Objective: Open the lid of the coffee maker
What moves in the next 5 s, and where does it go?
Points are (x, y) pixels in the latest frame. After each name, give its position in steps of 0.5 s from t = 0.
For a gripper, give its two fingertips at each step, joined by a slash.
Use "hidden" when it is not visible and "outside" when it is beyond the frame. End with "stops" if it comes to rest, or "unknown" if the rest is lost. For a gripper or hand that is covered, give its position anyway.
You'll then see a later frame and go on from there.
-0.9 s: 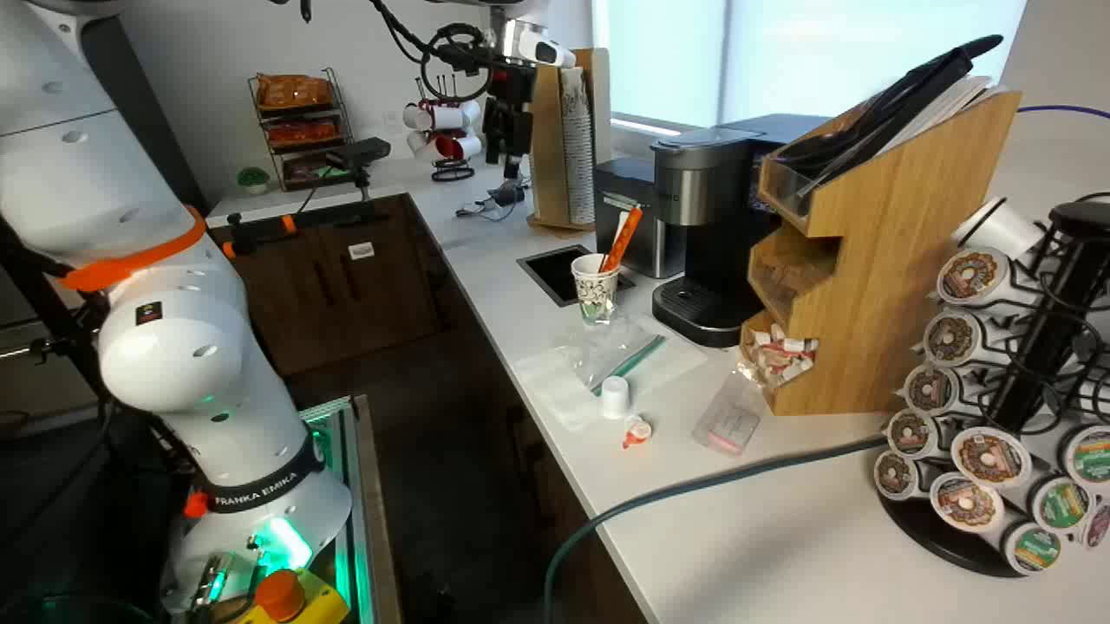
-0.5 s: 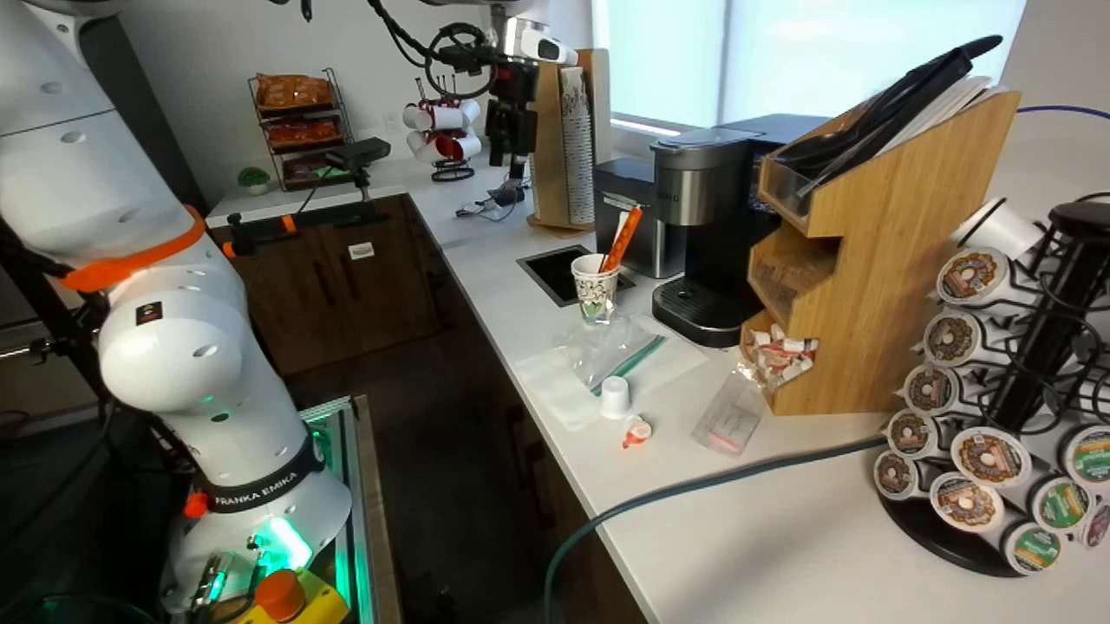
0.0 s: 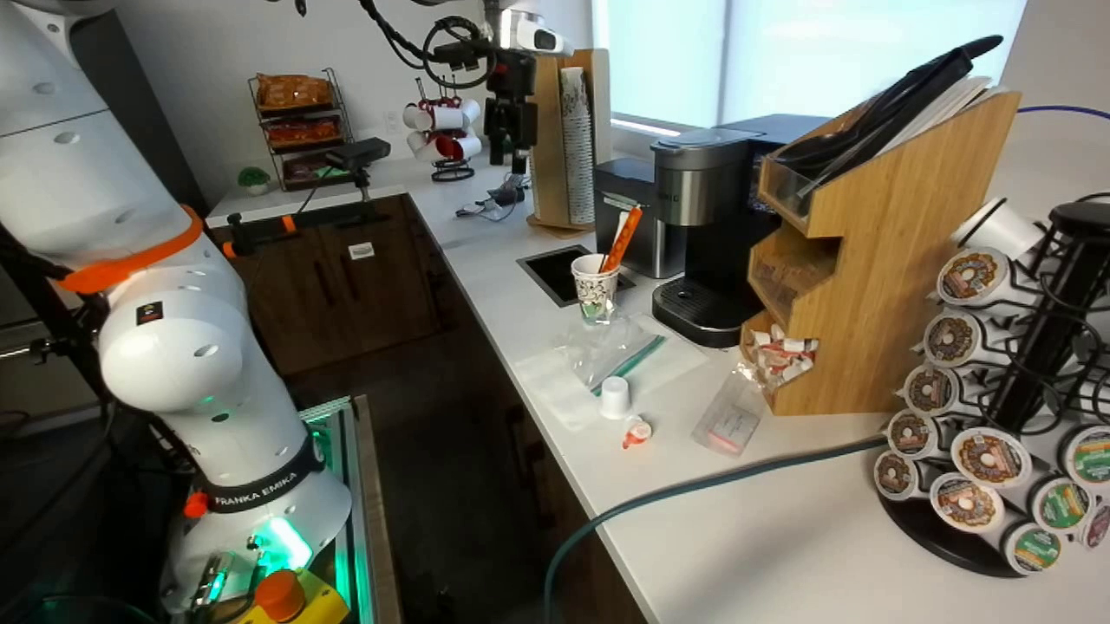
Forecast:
gripper: (520, 175)/(499, 167) (541, 147)/(530, 137) (556, 128)/(550, 114) (589, 129)/(593, 107) (610, 141)/(620, 108) (625, 131)/(638, 91) (636, 152)/(649, 104) (641, 151)/(657, 100) (645, 160)/(664, 107) (654, 159)/(672, 104) (662, 155)/(681, 100)

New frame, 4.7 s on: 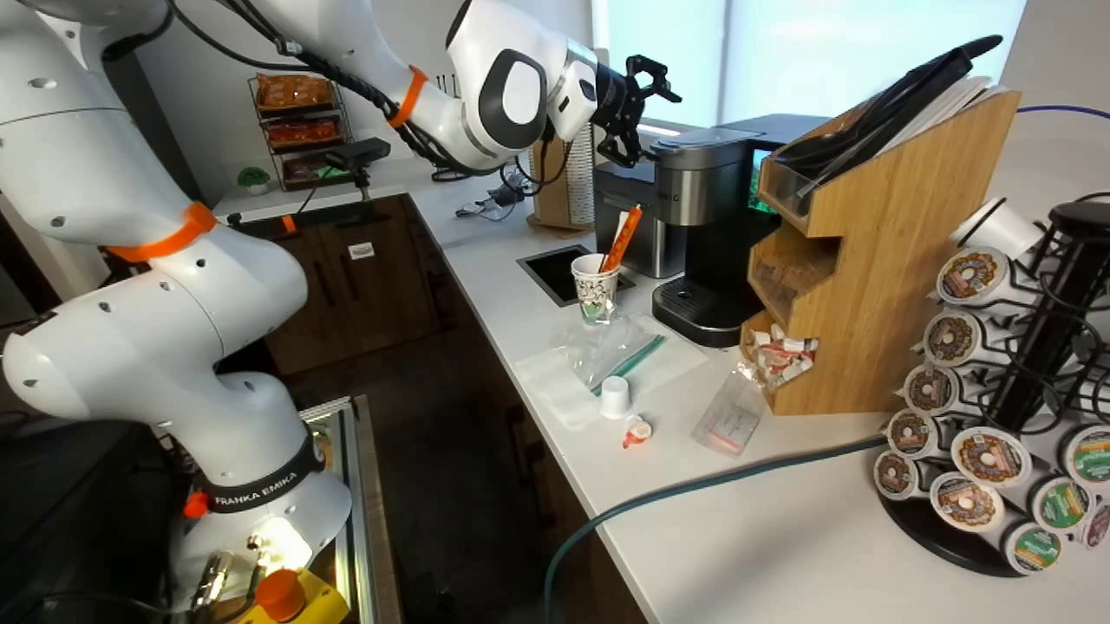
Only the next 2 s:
coffee maker lid with silver handle: (708, 146) (720, 123) (730, 104) stops
gripper: (658, 160)/(676, 106) (667, 147)/(684, 91) (676, 58)/outside (670, 97)/(669, 45) (665, 142)/(656, 103)

